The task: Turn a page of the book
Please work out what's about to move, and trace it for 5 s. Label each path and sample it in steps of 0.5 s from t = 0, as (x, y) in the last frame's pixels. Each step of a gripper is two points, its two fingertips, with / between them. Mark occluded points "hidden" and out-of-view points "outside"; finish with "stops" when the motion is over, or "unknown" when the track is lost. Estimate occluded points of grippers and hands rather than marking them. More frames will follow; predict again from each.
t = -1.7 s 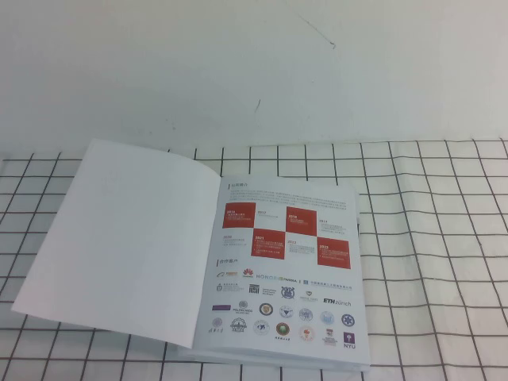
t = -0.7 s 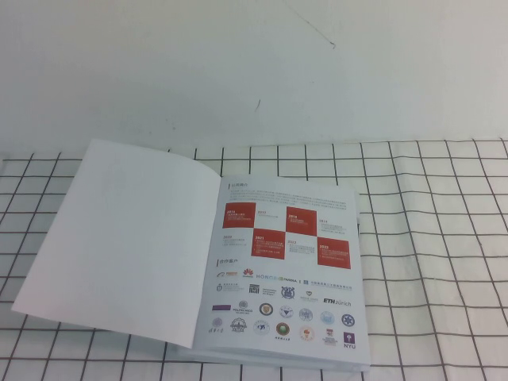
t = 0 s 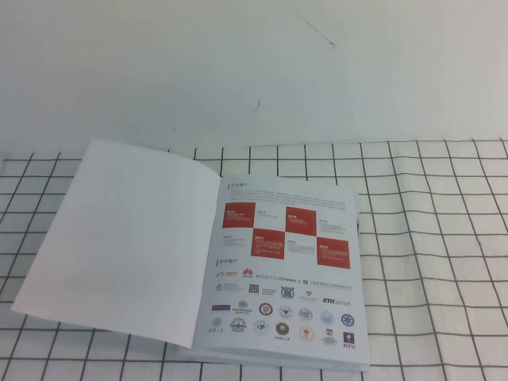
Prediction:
book page with red squares and logos: (283, 268) (283, 268) (283, 268) (283, 268) (283, 268) (283, 268) (283, 268) (283, 268) (280, 264) (269, 250) (241, 224)
robot's left gripper: outside (91, 198)/(91, 198) (154, 191)/(154, 191) (150, 189)/(150, 189) (146, 224)/(146, 224) (153, 260)/(153, 260) (174, 279)/(174, 279) (179, 281)/(179, 281) (181, 277)/(181, 277) (187, 287)/(188, 287) (189, 286)/(189, 286)
robot's right gripper: outside outside outside outside (455, 296)/(455, 296) (370, 304)/(371, 303) (326, 268)/(352, 261) (339, 281)/(368, 278) (335, 291)/(362, 289) (300, 269)/(324, 271) (259, 227)/(276, 234)

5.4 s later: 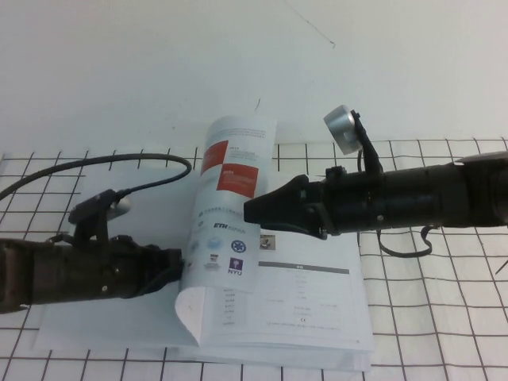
book page with red squares and logos: (228, 214) (236, 220) (236, 213) (219, 206) (195, 206) (145, 212) (127, 240) (128, 244) (129, 244) (130, 245) (132, 248)
robot's left gripper: (184, 261)/(184, 261) (150, 244)/(150, 244) (218, 333)/(218, 333) (267, 308)/(267, 308) (205, 266)/(205, 266) (150, 293)/(151, 293) (160, 326)/(160, 326) (180, 371)/(180, 371) (225, 286)/(225, 286) (201, 308)/(201, 308) (214, 295)/(214, 295)
robot's right gripper: (246, 212)/(259, 219) (239, 187)/(251, 193) (234, 182)/(246, 187) (213, 198)/(226, 201) (212, 176)/(223, 176) (244, 234)/(260, 222) (258, 274)/(269, 268) (263, 277)/(266, 275) (262, 279)/(265, 278) (265, 287)/(268, 285) (267, 273)/(270, 271)

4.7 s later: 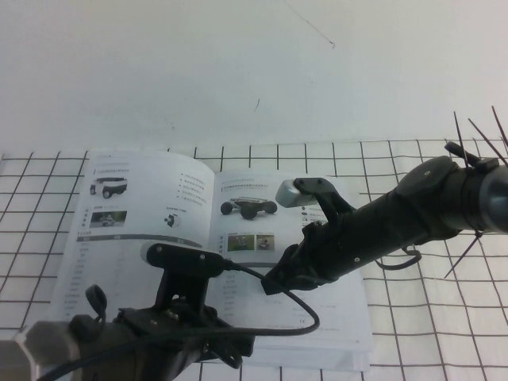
robot's left gripper: (209, 319)/(210, 319) (212, 242)/(212, 242) (292, 363)/(292, 363) outside (245, 349)/(245, 349) (211, 358)/(211, 358) (15, 344)/(15, 344) outside outside stops
robot's right gripper: (265, 287)/(268, 286) (282, 225)/(285, 222) (448, 262)/(448, 262) outside outside outside outside outside outside outside outside

